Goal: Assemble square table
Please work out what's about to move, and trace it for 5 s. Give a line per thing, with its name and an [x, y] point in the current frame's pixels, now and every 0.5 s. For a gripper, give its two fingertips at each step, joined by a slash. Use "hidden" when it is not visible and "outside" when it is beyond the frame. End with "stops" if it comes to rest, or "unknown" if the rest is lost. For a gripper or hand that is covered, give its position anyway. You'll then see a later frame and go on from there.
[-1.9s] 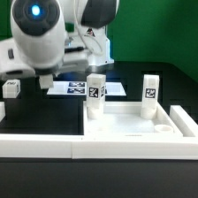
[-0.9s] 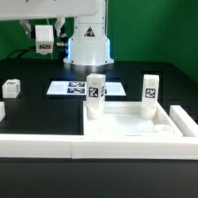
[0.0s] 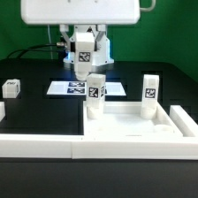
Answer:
white tagged table leg: [84, 55] [114, 58] [146, 75] [164, 93] [164, 99] [167, 105] [168, 107] stops
gripper: [70, 50]/[86, 50] [116, 54]/[134, 53] [126, 60]/[143, 60] [157, 89]/[173, 88] [154, 96]/[170, 95] [157, 102]/[174, 101] [158, 106]/[175, 105] [151, 107]/[183, 105] [148, 107]/[185, 105] [148, 108]/[185, 105] [150, 98]/[188, 93]

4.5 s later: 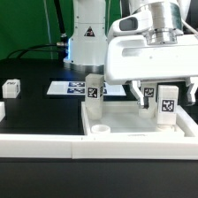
white tagged table leg: [167, 107] [168, 107] [168, 107] [168, 107] [168, 107] [169, 107] [171, 107] [173, 108] [176, 107] [178, 108] [177, 109]
white square tabletop: [128, 121] [129, 121] [129, 121] [129, 121] [129, 121] [129, 121] [131, 121] [132, 121] [137, 120] [139, 120] [139, 120]
white tagged table leg: [94, 94] [94, 94] [94, 94] [94, 94] [94, 94] [95, 94] [96, 94] [97, 94] [104, 92] [106, 92] [106, 93]
white tagged table leg: [148, 93] [148, 93] [148, 93] [148, 93] [148, 93] [149, 93] [150, 93] [151, 93] [158, 93] [160, 93] [160, 93]
gripper: [148, 108]/[185, 105] [150, 98]/[188, 93] [143, 97]/[181, 96] [154, 101]/[194, 104] [160, 102]/outside [155, 101]/[194, 104] [162, 102]/[186, 104] [166, 102]/[184, 104] [177, 102]/[190, 107] [182, 104]/[187, 109] [175, 102]/outside

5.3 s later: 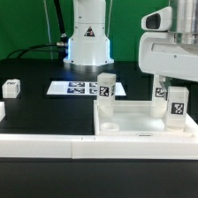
white tagged table leg: [177, 110] [178, 109] [178, 109] [178, 109] [178, 110] [178, 112] [179, 113] [179, 113] [179, 113] [178, 113] [177, 113]
gripper: [174, 101]/outside [160, 104]/outside [159, 106]/[196, 105] [166, 106]/[191, 106] [170, 104]/[187, 107] [172, 106]/[180, 110] [172, 106]/[177, 112] [168, 106]/outside [158, 109]/outside [163, 111]/[192, 112] [166, 109]/[181, 112]

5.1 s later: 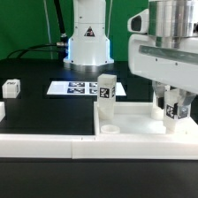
gripper: [166, 108]/[179, 113] [168, 108]/[171, 115] [167, 108]/[191, 119] [159, 110]/[196, 117] [160, 109]/outside [171, 110]/[189, 111] [169, 107]/[184, 111] [168, 106]/[173, 112] [170, 105]/[169, 111] [170, 103]/[172, 114] [171, 101]/[196, 113]

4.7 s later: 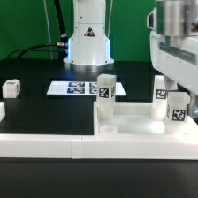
white tagged table leg: [178, 115] [178, 115] [178, 115] [176, 115] [174, 114] [174, 114] [174, 114] [175, 115] [176, 115] stops
gripper: [174, 101]/[191, 114] [167, 103]/outside [156, 108]/[196, 112] [154, 109]/[194, 111] [165, 109]/[183, 111] [167, 108]/[182, 113] [169, 108]/[178, 115] [176, 108]/[179, 115] [178, 109]/[178, 115] [178, 107]/[178, 117] [178, 106]/[178, 119]

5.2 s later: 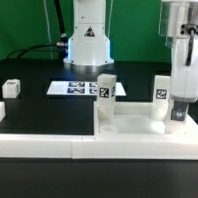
gripper: [179, 104]/[180, 117] [182, 92]/[185, 103] [150, 70]/[167, 74] [142, 68]/[166, 70] [68, 64]/[100, 65] [32, 62]/[67, 62] [11, 65]/[45, 64] outside/[22, 67] outside/[28, 72] outside/[22, 79] outside/[10, 79]

